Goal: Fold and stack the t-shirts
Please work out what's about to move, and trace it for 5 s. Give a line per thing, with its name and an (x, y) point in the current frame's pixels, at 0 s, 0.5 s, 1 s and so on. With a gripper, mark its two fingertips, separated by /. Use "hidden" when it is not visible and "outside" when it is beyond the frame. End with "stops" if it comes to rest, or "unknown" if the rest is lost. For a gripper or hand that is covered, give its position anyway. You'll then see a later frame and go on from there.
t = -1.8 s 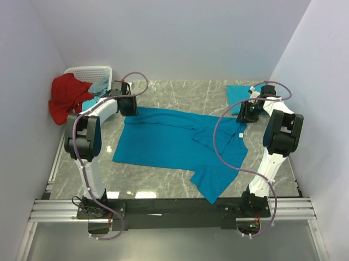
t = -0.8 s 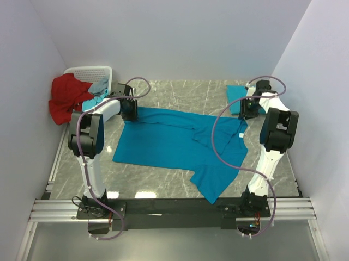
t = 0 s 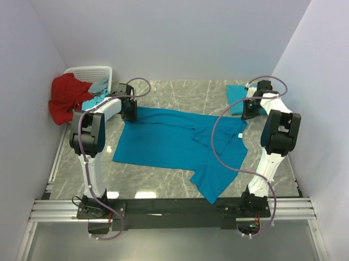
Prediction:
teal t-shirt with white tag: (188, 146) (191, 139) (201, 129) (206, 125) (206, 125) (206, 125) (206, 125) (205, 125) (203, 126) stops
robot's left gripper: (132, 121)/(137, 121) (131, 121)/(134, 121) (132, 113)/(135, 113) (123, 89)/(140, 89) (147, 143)/(153, 156) (147, 153)/(149, 162) (146, 154)/(146, 154) (144, 157)/(144, 157) (141, 157)/(141, 157) (141, 156)/(141, 156) (140, 151)/(140, 151)
robot's right gripper: (242, 119)/(242, 119) (246, 103)/(246, 103) (242, 87)/(254, 85) (233, 97)/(247, 92) (223, 147)/(225, 137) (224, 148)/(226, 138) (227, 149)/(230, 139) (248, 166)/(248, 156) (247, 175)/(245, 166) (246, 171)/(245, 168) (247, 144)/(247, 144)

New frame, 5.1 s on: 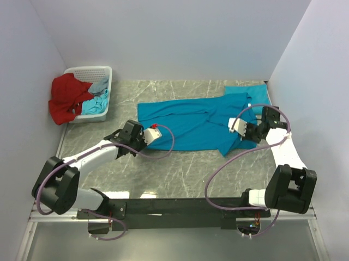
teal t-shirt with white tag: (202, 123) (200, 120) (199, 118) (199, 117) stops
robot's left gripper: (140, 147)/(140, 147) (139, 145)/(139, 145) (139, 141)/(139, 141) (139, 132)/(139, 132) (140, 128)/(140, 128) (139, 123)/(139, 123) (141, 121)/(141, 121) (142, 119)/(142, 119) (136, 111)/(144, 119) (123, 109)/(135, 116) (117, 124)/(131, 130)
robot's right gripper: (246, 136)/(246, 136) (242, 115)/(242, 115) (242, 106)/(242, 106) (241, 106)/(241, 106) (243, 102)/(243, 102) (243, 101)/(243, 101) (248, 99)/(248, 99) (249, 99)/(249, 99) (245, 101)/(245, 101) (243, 101)/(243, 101) (240, 95)/(240, 95)

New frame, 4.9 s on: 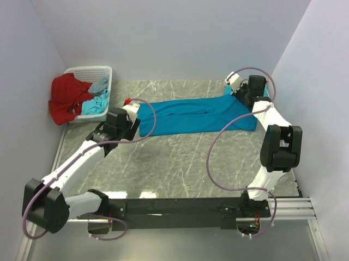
robot's left gripper: (117, 124)/(131, 130) (120, 123)/(134, 129) (120, 123)/(134, 129) (121, 123)/(135, 130) (121, 123)/(135, 130) (121, 124)/(135, 130) (122, 124)/(135, 130) (122, 124)/(136, 131) (119, 122)/(134, 128) (95, 113)/(118, 113) (88, 112)/(111, 110)
robot's right gripper: (241, 95)/(241, 95) (234, 92)/(234, 92) (232, 93)/(232, 93) (227, 92)/(227, 92) (227, 93)/(227, 93) (228, 91)/(228, 91) (230, 95)/(230, 95) (235, 95)/(241, 90) (223, 100)/(230, 93) (168, 139)/(167, 130) (161, 133)/(162, 127)

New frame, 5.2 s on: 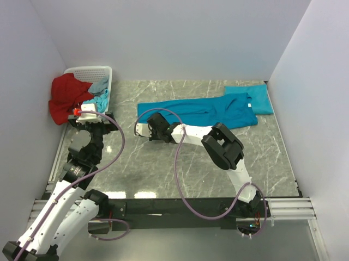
teal t-shirt with white tag: (198, 114) (194, 123) (183, 144) (183, 144) (183, 144) (183, 144) (183, 144) (183, 144) (183, 144) (179, 143) (168, 138)
folded turquoise t-shirt: (249, 100) (245, 102) (233, 106) (233, 107) (233, 107) (233, 107) (233, 107) (233, 106) (235, 106) (238, 105) (245, 104)
robot's left gripper: (88, 112)/(111, 110) (88, 112)/(111, 110) (92, 112)/(115, 111) (109, 111)/(130, 115) (168, 110)/(180, 116) (181, 117)/(190, 122) (182, 120)/(191, 124) (184, 119)/(192, 123) (186, 119)/(190, 122) (187, 123)/(187, 123) (160, 112)/(160, 112)
robot's right gripper: (162, 132)/(162, 131) (162, 143)/(162, 143) (157, 177)/(157, 177) (174, 154)/(173, 144) (237, 116)/(245, 113) (249, 106)/(259, 106) (247, 107)/(253, 108) (249, 108)/(249, 108) (252, 108)/(252, 108) (254, 108)/(254, 108) (265, 107)/(265, 107)

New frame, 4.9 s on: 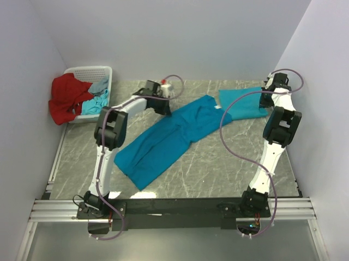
teal t-shirt with white tag: (170, 139) (162, 136) (161, 135) (161, 135) (161, 135) (161, 135) (164, 140) (170, 149) (174, 154) (178, 159) (179, 160)
folded turquoise t-shirt: (243, 104) (250, 103) stops
robot's left gripper: (171, 115)/(171, 115) (158, 111)/(158, 111) (149, 101)/(156, 102) (131, 83)/(144, 85) (118, 113)/(132, 115) (100, 119)/(116, 119) (100, 119)/(116, 119) (128, 116)/(141, 120) (161, 105)/(170, 104) (166, 108)/(174, 107) (173, 108)/(173, 108)
robot's right gripper: (260, 107)/(260, 107) (269, 107)/(269, 107) (262, 106)/(271, 106) (257, 100)/(268, 98) (196, 133)/(198, 124) (166, 171)/(163, 162) (161, 163)/(161, 163) (190, 183)/(190, 183) (211, 166)/(214, 152) (213, 141)/(221, 132) (213, 140)/(221, 131)

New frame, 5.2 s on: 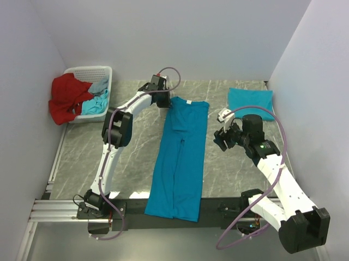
teal t-shirt with white tag: (179, 160) (175, 152) (171, 147) (171, 147) (171, 147) (174, 143) (177, 139) stops
robot's left gripper: (171, 107)/(171, 107) (140, 99)/(148, 96) (111, 87)/(129, 84) (117, 114)/(133, 113) (122, 114)/(137, 115) (126, 116)/(140, 116) (141, 114)/(148, 112) (162, 110)/(166, 107) (159, 103)/(163, 100) (157, 97)/(161, 96) (157, 99)/(162, 98)
robot's right gripper: (214, 140)/(222, 131) (212, 140)/(220, 133) (190, 103)/(196, 103) (185, 104)/(190, 105) (183, 107)/(183, 107) (191, 97)/(191, 97) (195, 99)/(202, 100) (200, 107)/(205, 103) (201, 120)/(206, 117) (205, 119)/(210, 116) (207, 118)/(211, 115)

